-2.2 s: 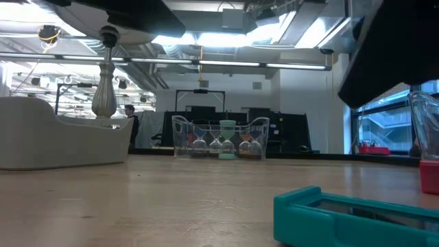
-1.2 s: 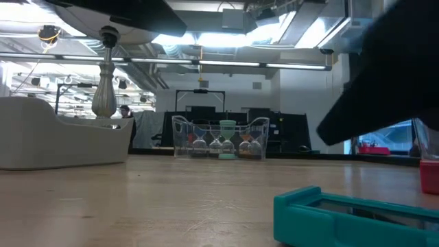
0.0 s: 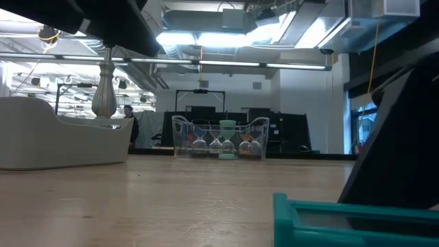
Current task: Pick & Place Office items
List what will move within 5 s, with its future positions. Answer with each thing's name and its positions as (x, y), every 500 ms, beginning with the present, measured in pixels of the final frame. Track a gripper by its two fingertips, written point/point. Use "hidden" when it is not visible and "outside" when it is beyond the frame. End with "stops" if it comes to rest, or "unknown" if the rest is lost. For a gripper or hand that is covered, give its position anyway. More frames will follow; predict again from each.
robot's left gripper: (156, 52)/(83, 28) (157, 52)/(84, 28) (165, 47)/(106, 26) outside outside outside outside outside outside outside outside
robot's right gripper: outside/(341, 241) outside (421, 3)/(362, 79) outside outside outside outside outside outside outside outside/(437, 42)

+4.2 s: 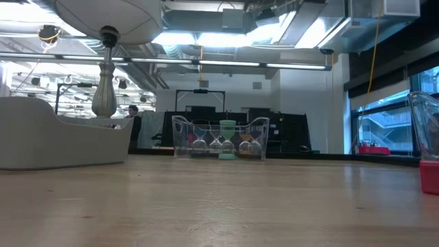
red wall charger: (436, 177) (436, 177) (436, 177) (436, 177) (436, 177) (437, 177) (438, 177) (429, 171) (372, 136) (248, 78) (175, 106)
robot's right gripper: outside outside (424, 31)/(402, 77) (437, 132)/(422, 148) outside/(426, 146) outside/(397, 149) outside/(431, 166) outside/(437, 190) (417, 157)/(360, 147) (226, 67)/(217, 79) (128, 137)/(147, 136)

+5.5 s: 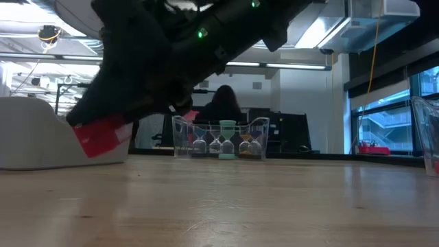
red wall charger: (102, 134) (73, 154) (60, 148) (59, 155) (51, 154) (51, 154) (51, 154) (51, 154) (48, 153) (45, 153) (16, 154)
robot's left gripper: outside outside outside outside outside outside (54, 93)/(64, 72) (57, 130)/(78, 116) (65, 148)/(83, 144) (63, 140)/(70, 139) (21, 147)/(25, 145)
robot's right gripper: (75, 118)/(107, 124) (45, 139)/(87, 141) (30, 122)/(78, 130) (22, 119)/(78, 134) (106, 29)/(137, 50) (263, 33)/(267, 31) (323, 75)/(324, 69) (333, 27)/(310, 52) stops

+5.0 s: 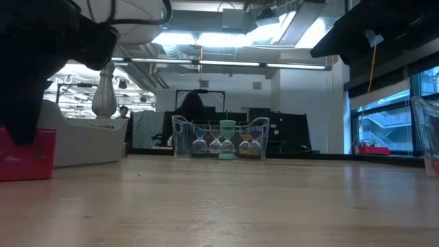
red wall charger: (16, 154) (16, 154) (63, 81) (50, 72) (32, 97) (19, 122) hidden hidden hidden hidden hidden
robot's left gripper: (21, 147)/(25, 145) (25, 146)/(25, 145) (91, 60)/(94, 50) (56, 62)/(59, 62) (33, 105)/(32, 107) (37, 110)/(36, 113) (50, 86)/(52, 89) (22, 23)/(15, 1) (3, 7)/outside outside outside
robot's right gripper: (334, 30)/(311, 55) (334, 29)/(311, 55) (334, 29)/(311, 55) (334, 29)/(312, 56) (334, 29)/(312, 56) (334, 29)/(312, 56) (334, 29)/(312, 56) (326, 29)/(312, 61) (336, 33)/(316, 60) (354, 36)/(335, 61) (363, 52)/(340, 77)

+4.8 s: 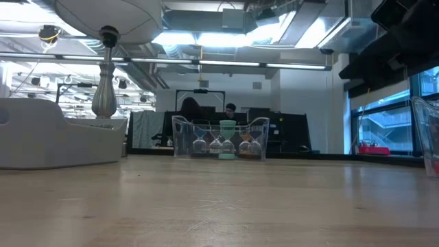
red hourglass: hidden hidden hidden hidden hidden hidden hidden hidden hidden (128, 84) (211, 87)
robot's left gripper: outside outside outside outside outside outside outside outside outside (139, 78)/(145, 72) (207, 74)/(220, 74)

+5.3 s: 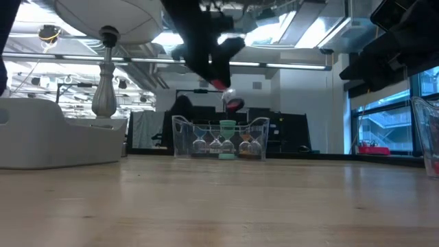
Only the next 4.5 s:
red hourglass: (225, 91) (211, 105) (206, 114) (205, 115) (205, 117) (204, 123) (204, 129) (202, 132) (200, 135) (200, 138)
robot's left gripper: (216, 83)/(228, 85) (203, 99)/(214, 101) (198, 107)/(208, 109) (198, 110)/(208, 111) (198, 111)/(208, 112) (196, 114)/(206, 116) (200, 122)/(210, 124) stops

